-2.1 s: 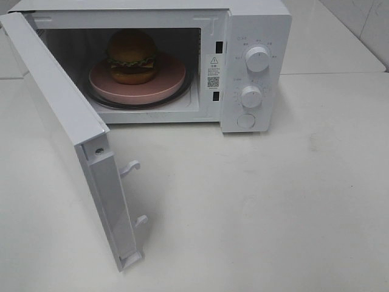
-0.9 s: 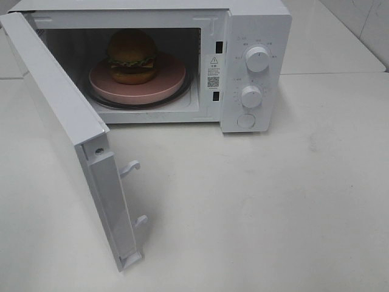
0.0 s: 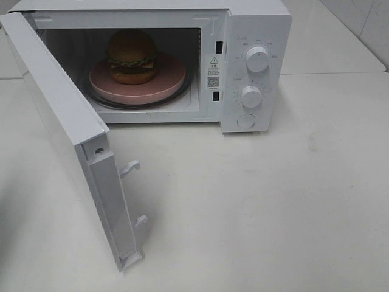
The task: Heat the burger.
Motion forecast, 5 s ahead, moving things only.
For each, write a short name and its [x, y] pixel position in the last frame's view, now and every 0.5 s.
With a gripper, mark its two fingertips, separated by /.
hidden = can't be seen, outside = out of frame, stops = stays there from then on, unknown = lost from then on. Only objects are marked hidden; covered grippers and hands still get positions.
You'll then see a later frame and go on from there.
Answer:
white microwave door: [69, 127] [69, 127] [69, 127] [92, 112] [115, 98] [124, 80] [124, 74] stops
left gripper: outside outside [19, 90]/[21, 95] [59, 81]/[62, 86] [100, 73]/[103, 77] [129, 63]/[133, 65] [157, 60]/[162, 61] [165, 58]/[170, 60] [164, 90]/[176, 93] [157, 143]/[168, 151] [91, 167]/[96, 175]

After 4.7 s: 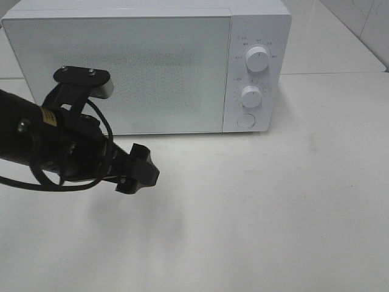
left gripper: [148, 165]/[156, 175] [53, 168]/[56, 175] outside outside outside outside outside outside outside outside outside

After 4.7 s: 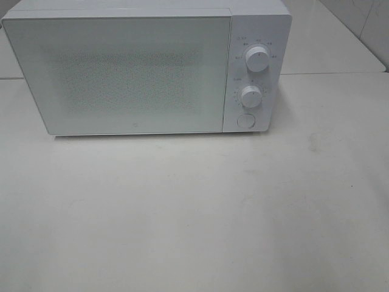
right gripper: outside [377, 45]/[385, 39] [351, 55]/[367, 52] [314, 72]/[340, 78] [278, 105]/[314, 109] [245, 103]/[282, 105] [235, 94]/[270, 96] [229, 94]/[266, 96] [229, 95]/[266, 96] [234, 95]/[268, 96] [240, 95]/[261, 97]

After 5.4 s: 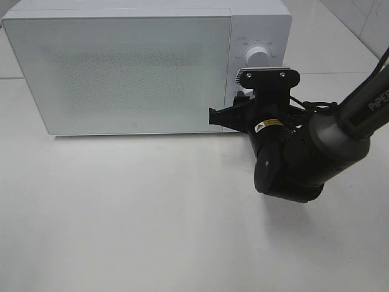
right gripper: [240, 95]/[261, 97] [241, 94]/[261, 98] [242, 91]/[260, 102] [246, 87]/[256, 105] [249, 86]/[252, 106] [251, 87]/[251, 106] [251, 87]/[249, 106] [252, 87]/[249, 106] [251, 85]/[249, 108] [250, 79]/[247, 116] [250, 110]/[259, 133]

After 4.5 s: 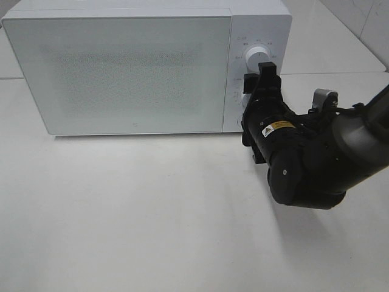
right gripper: [250, 79]/[247, 117] [250, 112]/[260, 134] [250, 146]/[272, 151] [293, 171]/[301, 179] [339, 173]/[350, 185] outside outside outside outside outside outside

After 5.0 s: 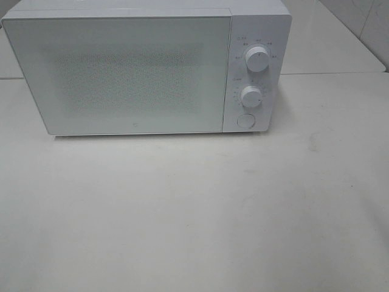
right gripper: outside outside [339, 66]/[349, 60] [308, 69]/[334, 75] [272, 103]/[304, 107] [243, 121]/[277, 124] [238, 123]/[272, 126] [248, 114]/[270, 131] [255, 119]/[262, 146] [258, 132]/[259, 161] [252, 132]/[252, 157]

